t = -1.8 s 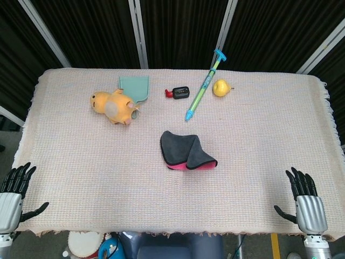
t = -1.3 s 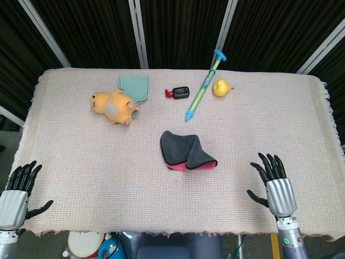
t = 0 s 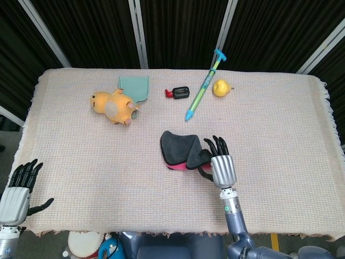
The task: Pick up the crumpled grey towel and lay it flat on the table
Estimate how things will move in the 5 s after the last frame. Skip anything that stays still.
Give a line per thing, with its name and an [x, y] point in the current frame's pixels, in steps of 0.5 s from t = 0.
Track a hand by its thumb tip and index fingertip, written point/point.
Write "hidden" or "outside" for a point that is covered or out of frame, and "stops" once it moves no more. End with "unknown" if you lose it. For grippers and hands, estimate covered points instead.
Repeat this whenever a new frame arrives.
grey and pink towel: [184, 152] [184, 152] [184, 152] [184, 152] [183, 151] [181, 149] [175, 138] [172, 123] [167, 117] stops
left robot hand: [53, 199]/[43, 163] [54, 199]/[44, 163] [53, 199]/[43, 163] [53, 199]/[43, 163] [54, 199]/[44, 163] [58, 195]/[48, 159] [68, 186]/[59, 150] [73, 182]/[64, 146] [84, 167]/[76, 134] [108, 140]/[100, 109] [126, 131]/[121, 103]
right robot hand: [198, 168]/[200, 154] [195, 168]/[196, 155] [191, 169]/[195, 156] [191, 168]/[193, 156] [190, 164]/[190, 153] [181, 134]/[180, 127] [171, 118]/[169, 112] [168, 104]/[166, 98] [163, 97]/[160, 90] stops

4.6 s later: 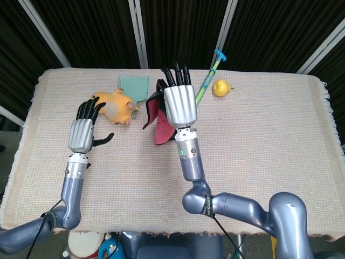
grey and pink towel: [164, 115] [165, 117] [165, 118] [165, 120] [165, 121] [167, 121] [168, 121] [171, 124] [173, 129] [176, 122] [181, 119]
left robot hand: [113, 134]/[106, 103] [129, 130]/[125, 103] [137, 134]/[135, 109] [146, 137]/[144, 114] [151, 135]/[149, 118] [147, 130]/[148, 123] [144, 129]/[145, 126] [143, 125]/[144, 122] [143, 118]/[145, 115] [148, 111]/[150, 107] [154, 110]/[156, 105]
right robot hand: [160, 97]/[158, 91] [161, 98]/[159, 91] [161, 99]/[159, 93] [161, 101]/[159, 95] [162, 102]/[160, 96] [165, 101]/[164, 95] [169, 101]/[167, 95] [177, 103]/[176, 97] [191, 104]/[191, 98] [199, 101]/[199, 96] [208, 103]/[208, 98]

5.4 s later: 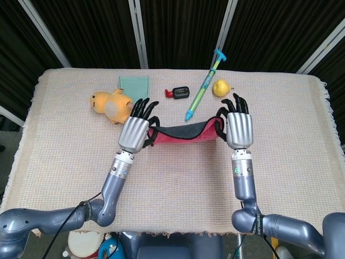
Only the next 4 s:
grey and pink towel: [186, 132] [182, 145] [182, 150] [182, 154] [181, 157] [180, 163] [179, 166] [179, 170] [180, 170]
left robot hand: [156, 129]/[158, 126] [152, 148]/[155, 143] [151, 161]/[154, 156] [150, 169]/[153, 164] [148, 176]/[151, 170] [149, 181]/[153, 168] [144, 188]/[152, 163] [133, 189]/[141, 160] [110, 191]/[115, 159]
right robot hand: [217, 121]/[218, 115] [212, 145]/[213, 140] [217, 158]/[218, 153] [216, 166]/[217, 161] [214, 174]/[215, 168] [211, 183]/[208, 166] [212, 190]/[206, 160] [217, 197]/[211, 166] [229, 201]/[223, 168]

